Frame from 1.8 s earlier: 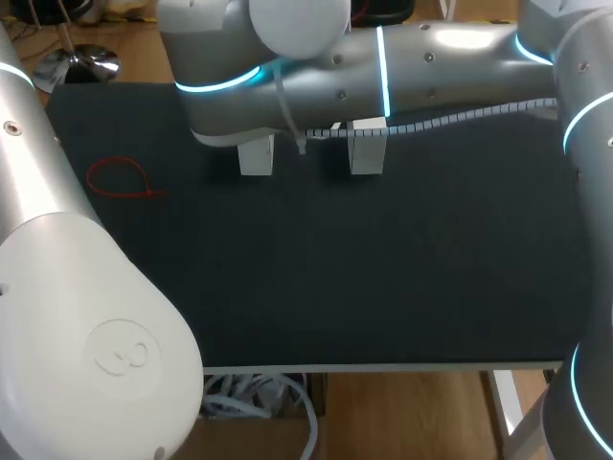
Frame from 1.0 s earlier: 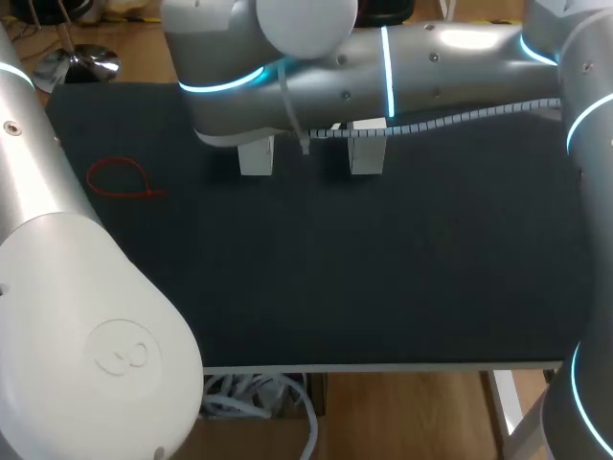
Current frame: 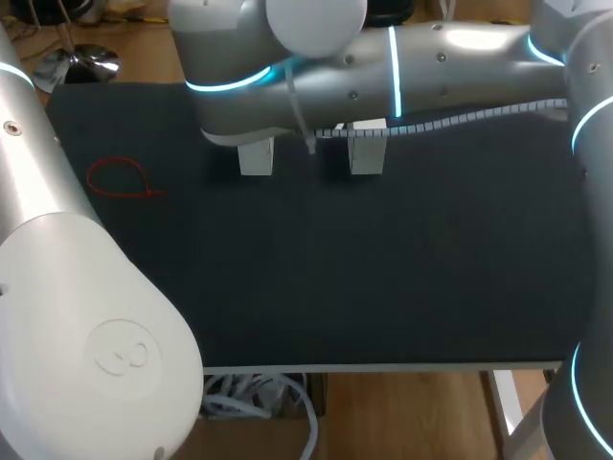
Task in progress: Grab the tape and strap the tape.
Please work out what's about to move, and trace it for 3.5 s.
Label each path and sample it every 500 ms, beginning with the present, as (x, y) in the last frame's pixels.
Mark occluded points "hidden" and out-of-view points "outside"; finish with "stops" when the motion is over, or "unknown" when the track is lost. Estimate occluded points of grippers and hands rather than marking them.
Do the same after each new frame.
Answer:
thin red zip tie: hidden hidden hidden hidden (243, 116) (191, 111) (139, 106) (131, 110)

